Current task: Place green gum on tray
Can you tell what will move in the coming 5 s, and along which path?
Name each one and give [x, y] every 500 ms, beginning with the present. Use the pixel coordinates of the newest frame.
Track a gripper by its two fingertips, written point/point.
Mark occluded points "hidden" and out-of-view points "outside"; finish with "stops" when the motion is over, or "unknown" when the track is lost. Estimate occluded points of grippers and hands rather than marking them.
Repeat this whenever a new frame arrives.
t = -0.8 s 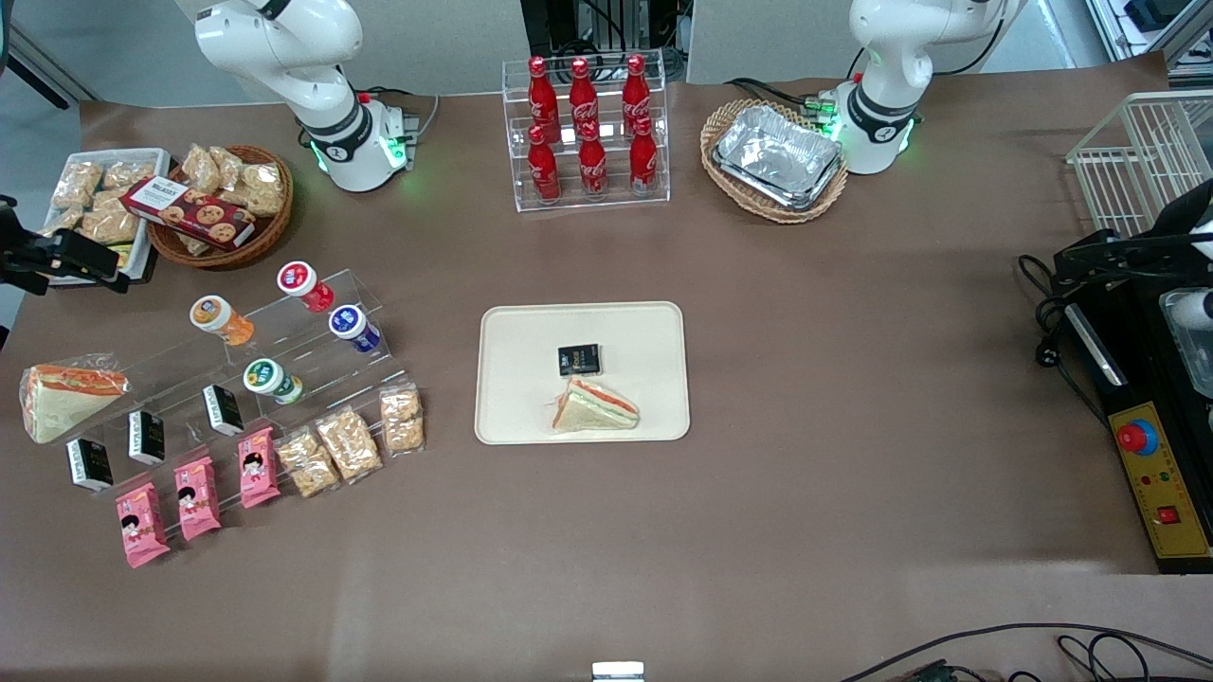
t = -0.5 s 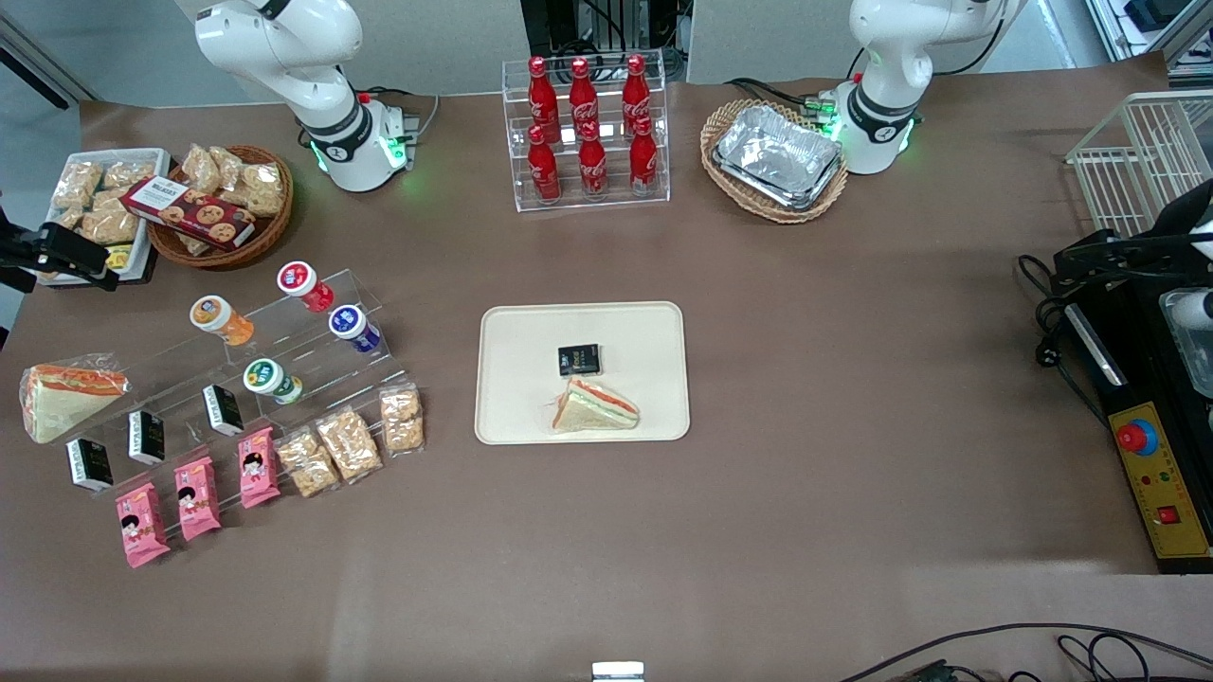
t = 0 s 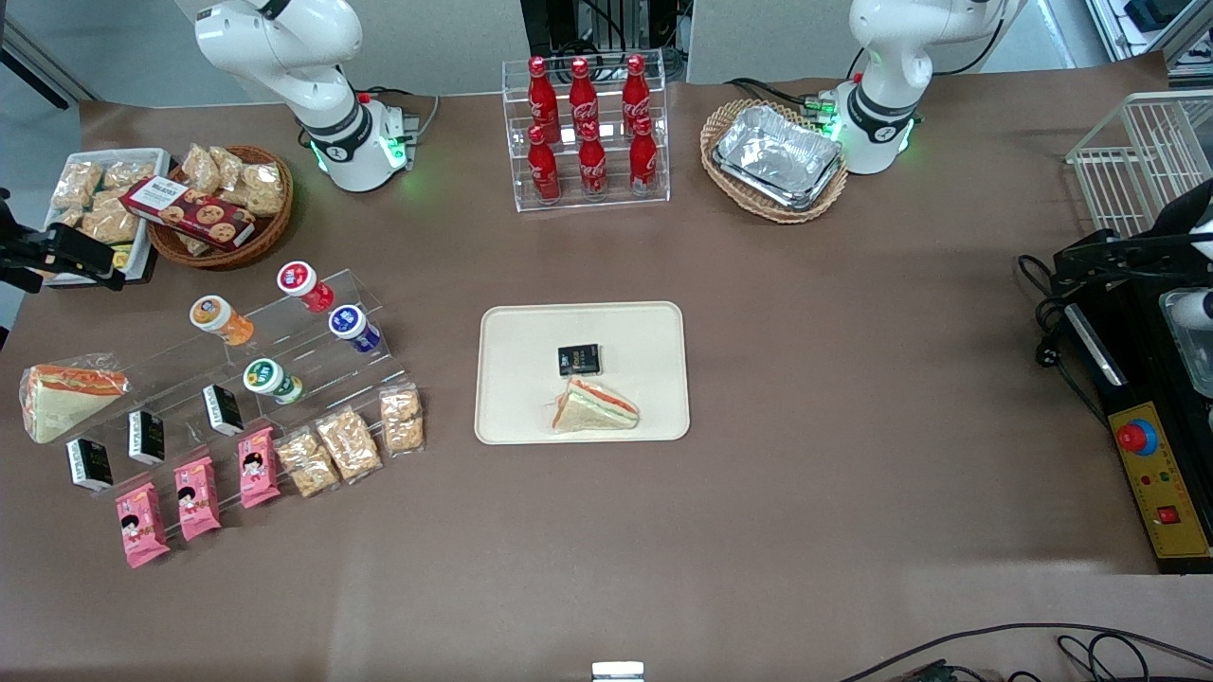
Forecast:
green-lidded gum bottle: [271, 381] [271, 381] [271, 381] [271, 381] [271, 381] [271, 381] [271, 381] [271, 381] [271, 381] [263, 381] [239, 368]
gripper: [47, 286]/[121, 283] [66, 280]/[140, 275] [109, 275]/[178, 271] [150, 311]/[214, 307] [176, 354]/[237, 351] [199, 381]/[258, 377] [232, 388]/[286, 381] [232, 391]/[276, 384] [239, 386]/[282, 379] [247, 386]/[279, 380] [219, 376]/[253, 370]

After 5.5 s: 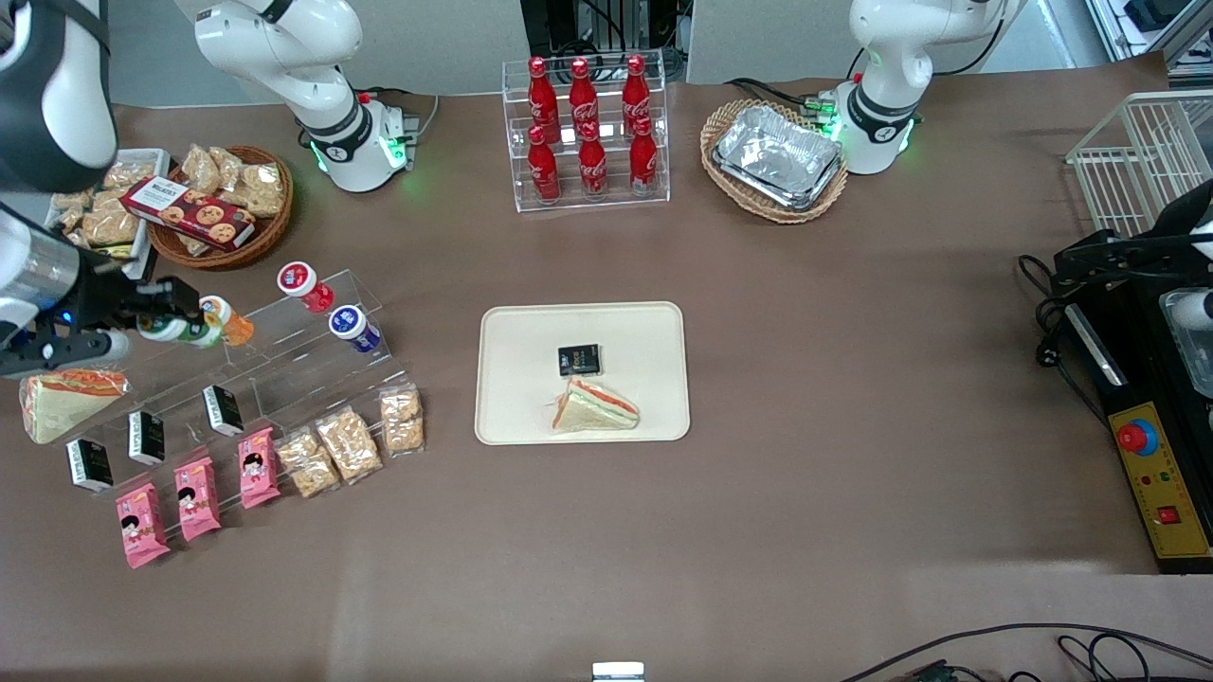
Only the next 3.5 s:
green-lidded gum bottle: [182, 328] [331, 335] [480, 342] [507, 350] stops
gripper: [163, 326]/[202, 318] [317, 307]/[356, 301] [470, 336]/[504, 334] [491, 350]/[520, 349] [490, 354]/[528, 352] [440, 375]/[490, 378] [308, 365]/[362, 368] [174, 337]/[230, 342]

